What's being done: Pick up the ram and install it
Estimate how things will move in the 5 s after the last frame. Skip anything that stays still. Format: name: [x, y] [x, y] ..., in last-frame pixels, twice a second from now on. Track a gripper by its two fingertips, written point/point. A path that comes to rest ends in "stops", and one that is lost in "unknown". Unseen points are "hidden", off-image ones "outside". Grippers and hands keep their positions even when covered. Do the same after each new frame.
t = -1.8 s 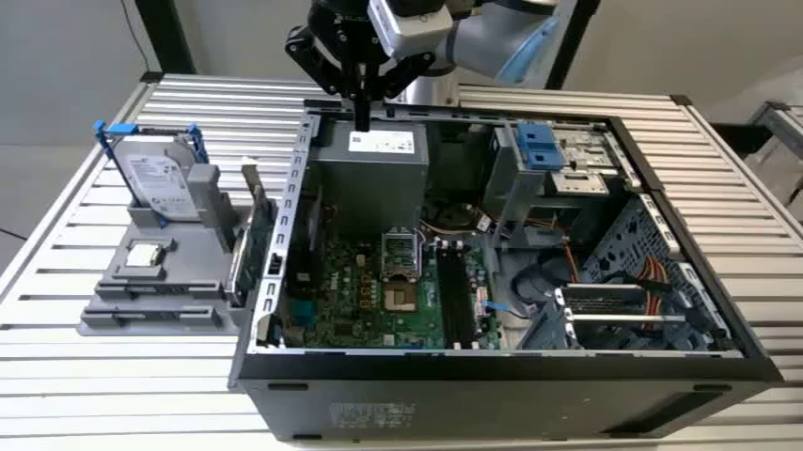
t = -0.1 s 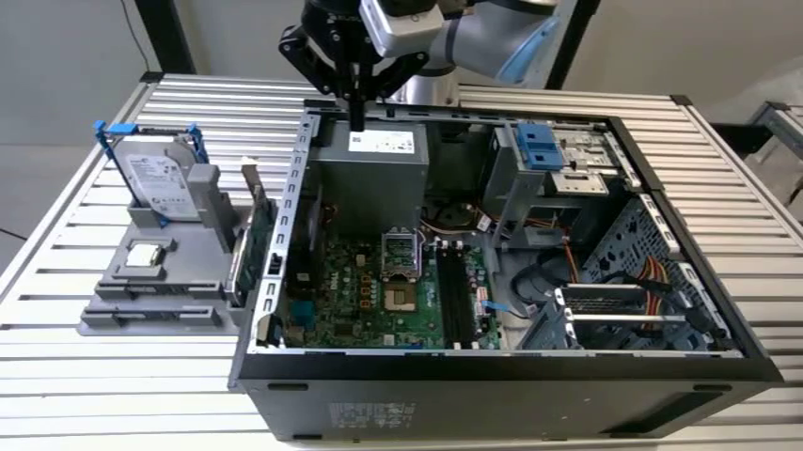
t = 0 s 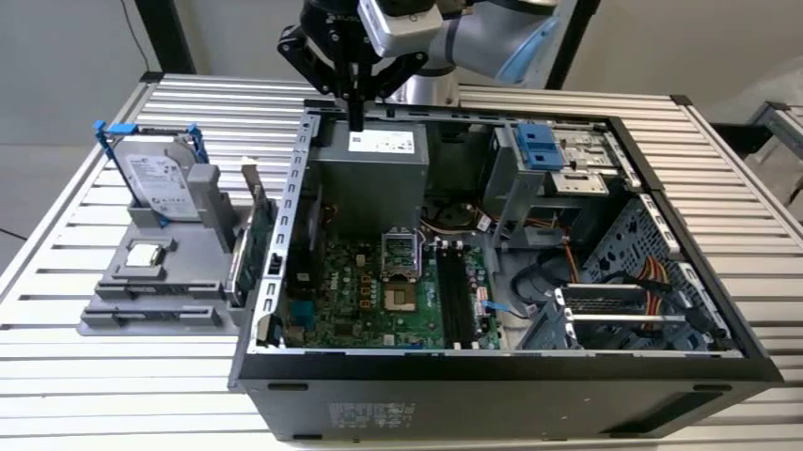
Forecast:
gripper: [356, 125]/[356, 125] [352, 125]/[352, 125] [347, 125]/[347, 125] [342, 125]/[342, 125] [338, 125]/[338, 125] [334, 125]/[334, 125] [331, 125]/[331, 125] [327, 124]/[327, 124] [323, 124]/[323, 124] [319, 124]/[319, 124] [314, 124]/[314, 124]

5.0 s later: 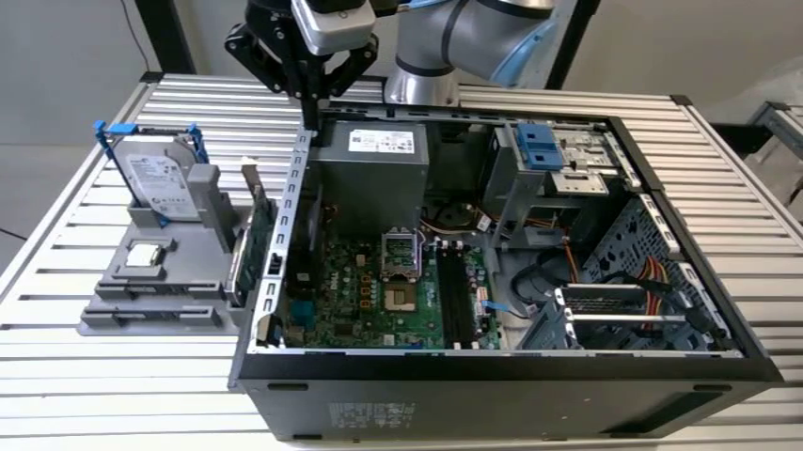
gripper: [314, 124]/[314, 124] [310, 124]/[310, 124] [305, 124]/[305, 124] [298, 124]/[298, 124] [291, 123]/[291, 123] [285, 123]/[285, 123] [279, 123]/[279, 123] [273, 123]/[273, 123] [266, 123]/[266, 123] [259, 122]/[259, 122] [253, 122]/[253, 122]

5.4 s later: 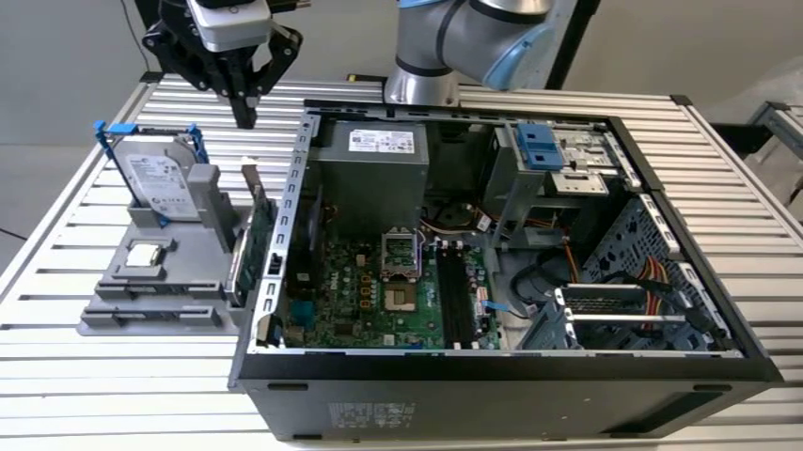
gripper: [248, 122]/[248, 122] [243, 122]/[243, 122] [237, 122]/[237, 122] [231, 121]/[231, 121] [226, 121]/[226, 121] [221, 121]/[221, 121] [216, 121]/[216, 121] [211, 121]/[211, 121] [206, 121]/[206, 121] [201, 120]/[201, 120] [196, 120]/[196, 120]

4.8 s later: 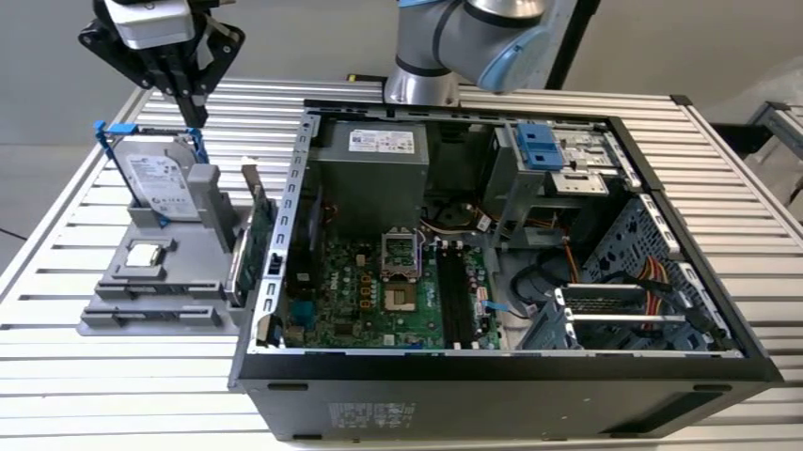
gripper: [198, 120]/[198, 120] [193, 120]/[193, 120] [187, 120]/[187, 120] [181, 120]/[181, 120] [176, 120]/[176, 120] [170, 119]/[170, 119] [164, 119]/[164, 119] [159, 119]/[159, 119] [154, 119]/[154, 119] [151, 119]/[151, 119] [147, 119]/[147, 119]

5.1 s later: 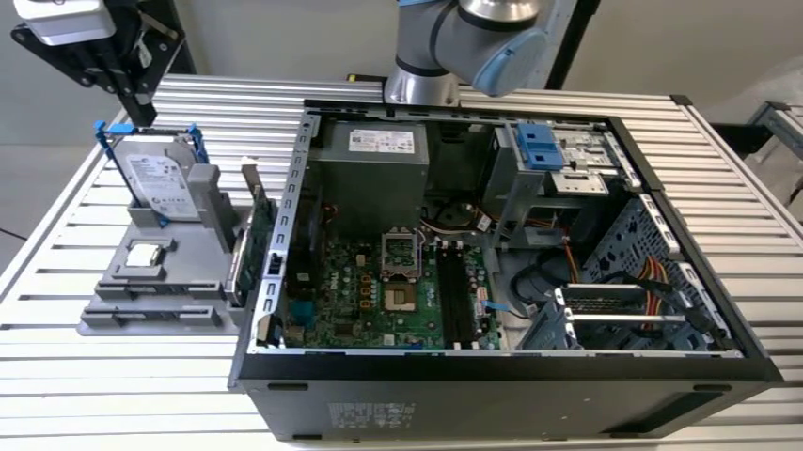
gripper: [145, 119]/[145, 119] [139, 118]/[139, 118] [134, 118]/[134, 118] [133, 118]/[133, 118] [132, 118]/[132, 118] [130, 118]/[130, 118] [124, 118]/[124, 118] [119, 118]/[119, 118] stops

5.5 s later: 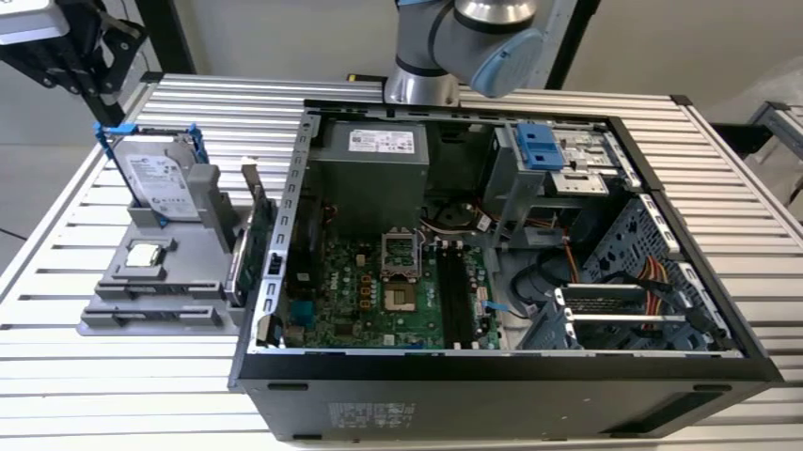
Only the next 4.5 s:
gripper: [113, 119]/[113, 119] [113, 120]/[113, 120] [112, 121]/[112, 121] [111, 122]/[111, 122] [109, 125]/[109, 125] [106, 128]/[106, 128] [104, 132]/[104, 132] [101, 136]/[101, 136] [98, 140]/[98, 140] [95, 144]/[95, 144]

